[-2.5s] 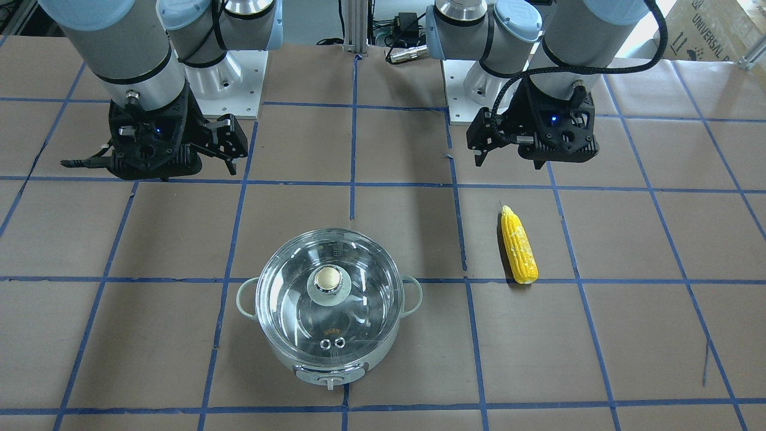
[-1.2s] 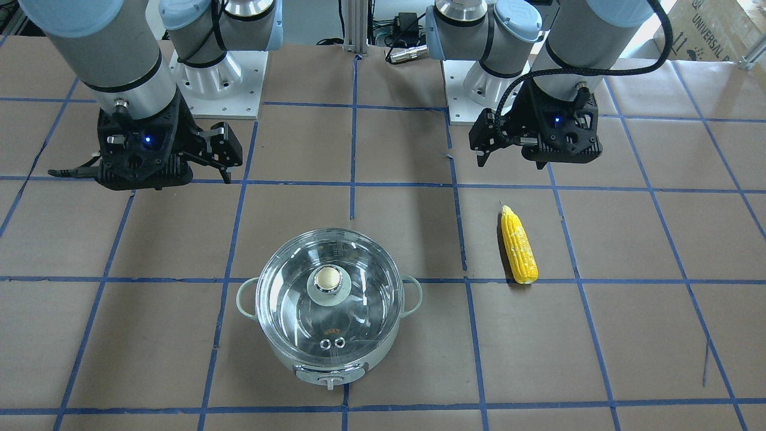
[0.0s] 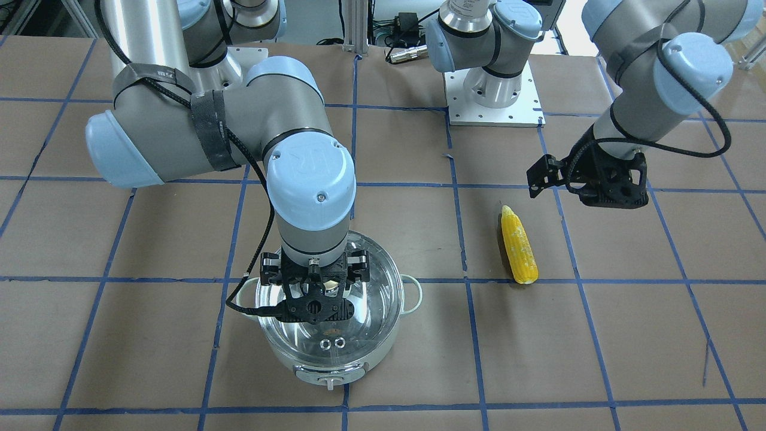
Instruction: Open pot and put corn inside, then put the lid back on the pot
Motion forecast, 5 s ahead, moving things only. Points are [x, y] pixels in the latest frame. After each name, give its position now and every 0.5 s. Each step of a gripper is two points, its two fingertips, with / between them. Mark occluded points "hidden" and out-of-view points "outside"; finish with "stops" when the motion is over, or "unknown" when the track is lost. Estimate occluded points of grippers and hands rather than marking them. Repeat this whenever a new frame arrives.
glass pot lid with knob: [329, 291] [329, 291] [329, 291] [327, 296] [280, 300] [183, 306] [142, 313] [103, 320] [103, 320] [103, 320] [117, 318]
yellow corn cob: [518, 245] [518, 245] [518, 245] [518, 245] [522, 240] [508, 223] [436, 225] [367, 231] [337, 281] [320, 311] [320, 311]
robot's left gripper: [577, 202]/[532, 200] [558, 228]/[516, 227] [549, 242]/[509, 241] [546, 269]/[508, 268] [541, 270]/[519, 271] [547, 239]/[533, 241] [483, 217]/[468, 219] [373, 249]/[357, 250] [319, 308]/[304, 308] [317, 319]/[302, 319] [349, 328]/[297, 327]
robot's right gripper: [345, 285]/[290, 286] [351, 283]/[300, 283] [347, 283]/[306, 283] [345, 282]/[315, 283] [306, 278]/[271, 280] [180, 290]/[144, 291] [117, 305]/[83, 305] [109, 308]/[75, 308] stops

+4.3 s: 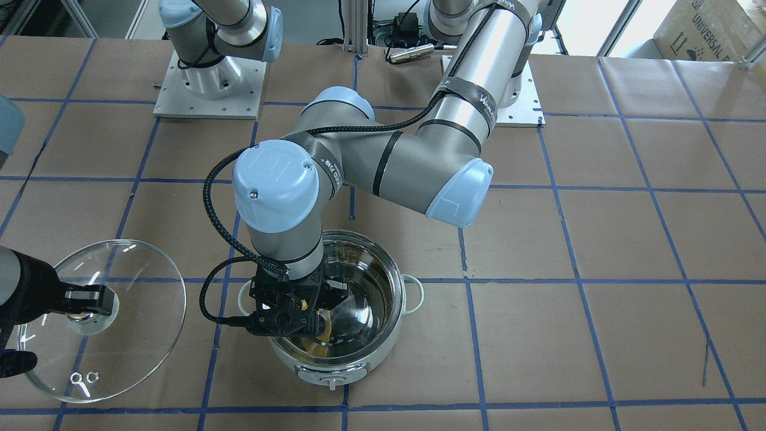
glass pot lid with knob: [103, 320] [103, 320] [146, 314] [193, 309] [241, 303] [302, 301] [321, 298] [325, 295] stops
robot's left gripper: [314, 316]/[299, 316] [332, 326]/[305, 325] [358, 325]/[301, 324] [436, 293]/[378, 291] [538, 220]/[482, 223] [572, 189]/[517, 191] [553, 177]/[498, 176] [546, 176]/[491, 173] stops
robot's right gripper: [108, 308]/[74, 308] [109, 309]/[75, 308] [111, 309]/[76, 308] [143, 299]/[107, 298] [244, 289]/[209, 286] [323, 283]/[291, 283] [348, 281]/[318, 283] stops

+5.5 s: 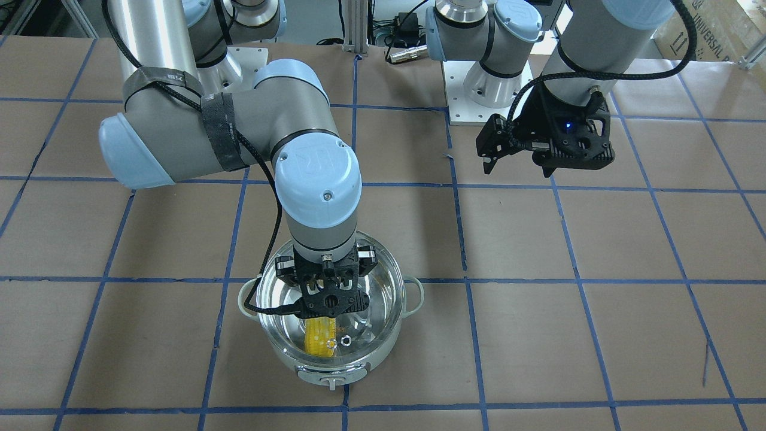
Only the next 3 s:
robot's right gripper: [343, 281]/[314, 284] [348, 281]/[306, 286] [325, 283]/[266, 288] [222, 210]/[156, 210] [212, 160]/[149, 161] stops

